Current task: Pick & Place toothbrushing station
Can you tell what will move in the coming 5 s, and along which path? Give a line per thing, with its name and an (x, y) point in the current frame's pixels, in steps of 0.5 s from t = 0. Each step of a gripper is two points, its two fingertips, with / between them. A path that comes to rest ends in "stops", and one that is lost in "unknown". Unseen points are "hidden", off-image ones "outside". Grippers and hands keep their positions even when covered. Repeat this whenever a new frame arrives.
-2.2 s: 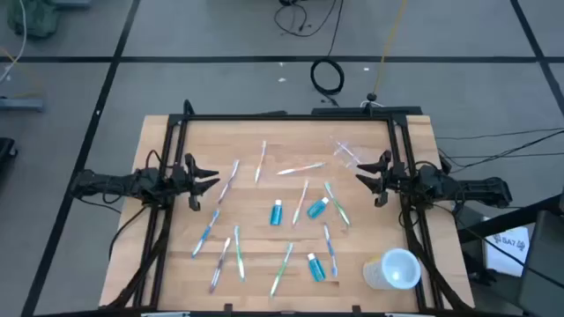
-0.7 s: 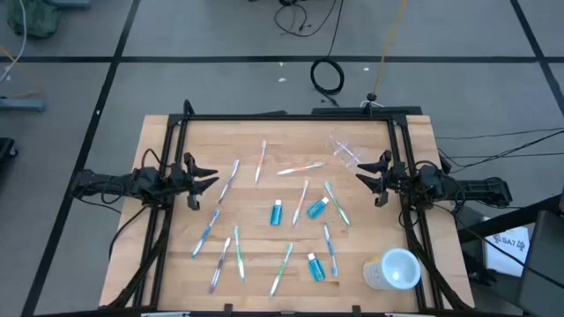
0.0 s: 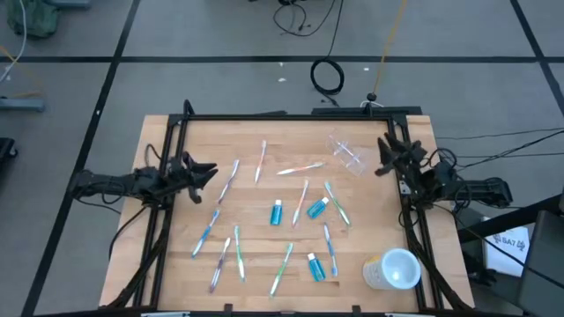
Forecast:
purple toothbrush: (228, 181) (228, 181) (228, 181) (229, 180) (241, 170) (262, 160) (272, 167) (275, 169) (275, 168) (276, 169) (281, 168)
robot's left gripper: (218, 165)/(219, 169) (222, 156)/(225, 159) (231, 164)/(235, 166) (232, 173)/(236, 175) (247, 165)/(248, 165) (279, 146)/(279, 146) (287, 163)/(287, 163) (287, 166)/(287, 166) (286, 162)/(286, 162) (287, 163)/(287, 164) (287, 165)/(287, 167)
robot's right gripper: (375, 142)/(381, 138) (378, 130)/(384, 127) (371, 130)/(378, 127) (371, 131)/(378, 127) (375, 127)/(382, 124) (372, 130)/(378, 126) (335, 157)/(337, 150) (289, 176)/(290, 165) (280, 177)/(279, 163) (277, 174)/(277, 165) (277, 171)/(277, 168)

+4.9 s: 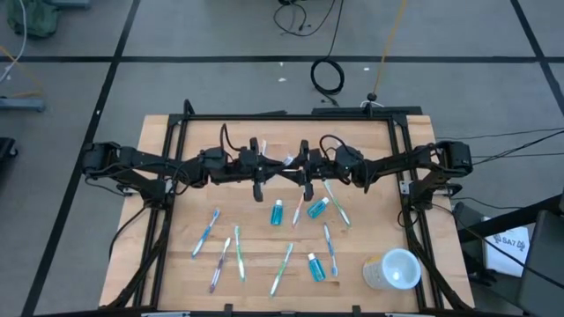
purple toothbrush: (277, 171) (297, 157) (317, 144) (337, 130) stops
blue mouthwash bottle: (317, 208) (317, 208) (317, 208) (317, 208) (317, 208) (317, 208) (317, 208) (317, 208) (318, 205) (319, 198) (326, 177)
robot's left gripper: (287, 165)/(287, 167) (287, 165)/(287, 169) (281, 152)/(285, 163) (276, 149)/(281, 159) (275, 148)/(280, 158) (275, 149)/(280, 159) (276, 158)/(280, 168) (277, 163)/(281, 173) stops
robot's right gripper: (277, 172)/(277, 167) (278, 169)/(278, 167) (294, 152)/(295, 150) (335, 121)/(336, 120) (337, 132)/(338, 131) (332, 131)/(337, 126) (317, 182)/(317, 169) (327, 210)/(324, 199) (326, 208)/(323, 198) (326, 206)/(324, 197) (324, 203)/(323, 198)

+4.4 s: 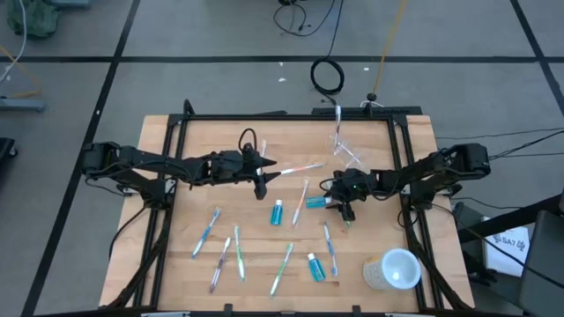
blue mouthwash bottle: (318, 202) (324, 182) (331, 161) (336, 145) hidden hidden hidden hidden hidden (351, 154) (351, 154)
robot's right gripper: (326, 207)/(324, 197) (324, 203)/(323, 198) (323, 188)/(322, 183) (354, 141)/(353, 136) (364, 138)/(360, 135) (363, 142)/(358, 141) (359, 145)/(353, 142) (359, 133)/(357, 129) (340, 155)/(343, 148) (335, 189)/(338, 184) (333, 197)/(338, 189)

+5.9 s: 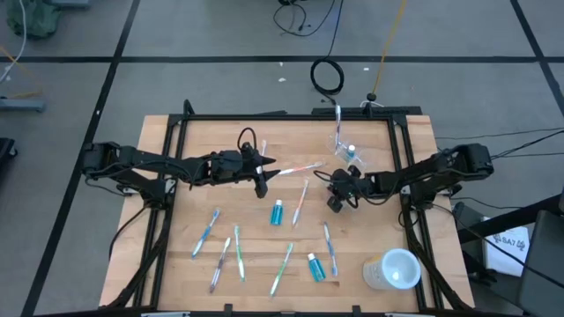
green toothbrush: (338, 199) (339, 189) (351, 154) (366, 142) (363, 140) (362, 143) stops
robot's left gripper: (276, 161)/(281, 171) (276, 161)/(280, 171) (276, 161)/(280, 171) (276, 161)/(280, 171) (277, 159)/(282, 169) (278, 159)/(282, 169) (277, 161)/(281, 171) (275, 167)/(279, 176) (275, 174)/(279, 184) (259, 166)/(266, 173) (221, 199)/(228, 206)
robot's right gripper: (331, 191)/(331, 191) (328, 182)/(328, 182) (349, 139)/(350, 139) (364, 134)/(364, 134) (359, 132)/(359, 132) (357, 133)/(358, 133) (359, 132)/(368, 129) (347, 137)/(355, 129) (315, 159)/(317, 148) (287, 175)/(287, 165) (279, 191)/(278, 180)

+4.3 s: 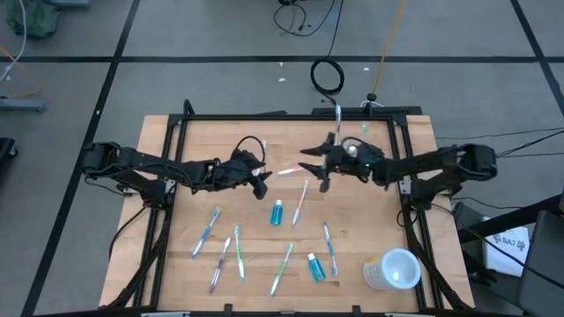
blue toothbrush: (205, 233) (205, 233) (205, 233) (205, 233) (210, 229) (230, 214) (260, 194) (278, 183) (278, 185) (287, 176) (307, 153)
robot's left gripper: (265, 164)/(272, 172) (242, 186)/(247, 194) (210, 208)/(218, 215) (210, 214)/(218, 220) (214, 217)/(217, 219) (245, 196)/(246, 197) (275, 174)/(275, 175) (285, 175)/(285, 176) (284, 175)/(285, 178) (281, 180)/(281, 181) (280, 178)/(281, 182)
robot's right gripper: (298, 163)/(299, 152) (279, 190)/(278, 180) (279, 189)/(278, 178) (279, 187)/(278, 176) (279, 188)/(278, 178) (279, 186)/(278, 175) (281, 191)/(278, 181) (279, 185)/(278, 175) (279, 182)/(279, 181) (278, 181)/(278, 180) (289, 166)/(289, 165)

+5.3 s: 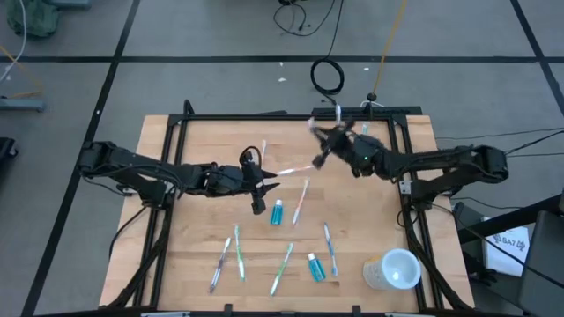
blue toothbrush: (319, 139) (331, 134) (342, 128) stops
robot's left gripper: (277, 175)/(280, 183) (277, 175)/(280, 182) (277, 175)/(280, 182) (277, 175)/(280, 182) (277, 175)/(280, 182) (276, 168)/(279, 175) (276, 162)/(279, 168) (265, 156)/(269, 159) (261, 155)/(266, 158) (259, 158)/(264, 161) (258, 162)/(263, 165)
robot's right gripper: (312, 128)/(313, 127) (333, 116)/(334, 115) (340, 123)/(341, 123) (343, 131)/(346, 129) (332, 123)/(342, 118) (316, 131)/(322, 124) (309, 141)/(313, 133) stops

